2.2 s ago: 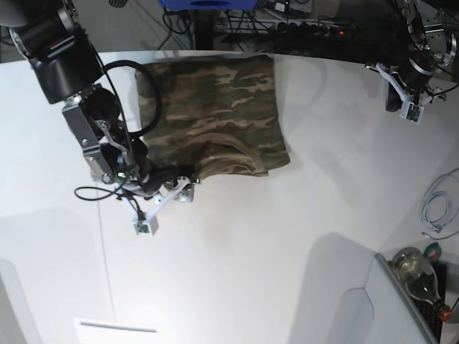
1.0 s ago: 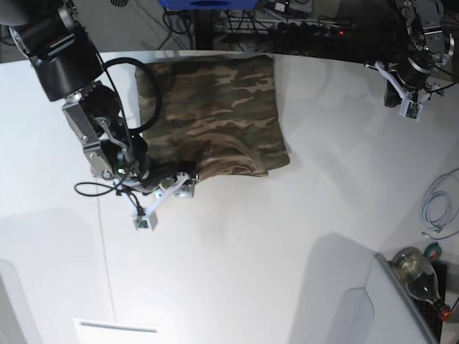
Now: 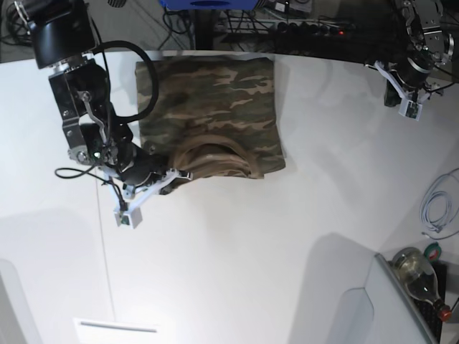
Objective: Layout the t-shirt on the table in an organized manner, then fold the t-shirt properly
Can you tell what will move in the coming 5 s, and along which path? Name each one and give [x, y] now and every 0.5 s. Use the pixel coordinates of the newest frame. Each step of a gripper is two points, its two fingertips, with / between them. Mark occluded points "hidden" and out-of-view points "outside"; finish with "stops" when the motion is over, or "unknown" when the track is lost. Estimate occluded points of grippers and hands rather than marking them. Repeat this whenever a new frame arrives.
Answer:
robot's left gripper: [389, 105]/[389, 105] [355, 130]/[355, 130] [308, 177]/[280, 163] [291, 182]/[265, 170] [273, 181]/[267, 178] [263, 188]/[263, 188] [305, 205]/[277, 199] [286, 189]/[261, 184] [271, 178]/[250, 173] [256, 185]/[255, 184] [252, 181]/[250, 180]
robot's right gripper: [165, 195]/[163, 195] [159, 188]/[157, 187] [158, 186]/[156, 186] [159, 186]/[157, 186] [158, 186]/[156, 185] [158, 186]/[156, 185] [157, 186]/[155, 186] [158, 186]/[156, 185] [158, 186]/[156, 186] [158, 186]/[156, 185] [158, 180]/[156, 180]

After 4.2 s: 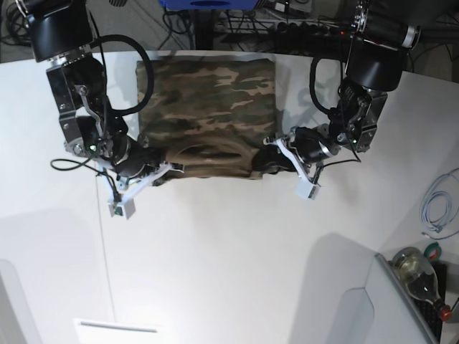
camouflage t-shirt: [208, 118] [208, 120] [208, 122] [208, 124] [204, 125] [199, 124] [198, 125] stops
robot's left gripper: [264, 171]/[257, 169] [257, 183]/[255, 183] [250, 184]/[248, 183] [249, 188]/[247, 188] [237, 197]/[235, 196] [217, 194]/[216, 193] [222, 198]/[220, 197] [223, 197]/[221, 196] [236, 215]/[208, 201] [264, 235]/[233, 218] [225, 138]/[225, 138]
robot's right gripper: [158, 186]/[156, 186] [158, 177]/[156, 177] [158, 180]/[156, 180] [159, 183]/[157, 182] [137, 182]/[135, 182] [129, 181]/[127, 181] [123, 185]/[122, 184] [123, 185]/[122, 185] [131, 184]/[114, 179] [93, 198]/[76, 190] [170, 125]/[169, 125]

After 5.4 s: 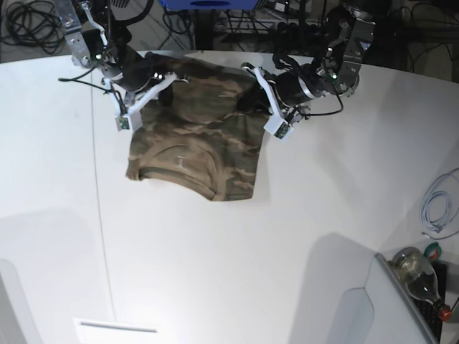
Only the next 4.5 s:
robot's left gripper: [242, 110]/[242, 110] [240, 136]/[239, 136] [223, 128]/[222, 128] [241, 136]/[241, 136] [227, 113]/[227, 113] [221, 99]/[221, 99] [271, 122]/[271, 122] [290, 21]/[290, 21] outside [290, 11]/[290, 11]
robot's right gripper: [166, 108]/[165, 108] [165, 111]/[164, 111] [158, 87]/[157, 87] [144, 119]/[144, 119] [129, 158]/[128, 158] [128, 168]/[128, 168] [94, 153]/[94, 153] [100, 28]/[99, 28] outside outside

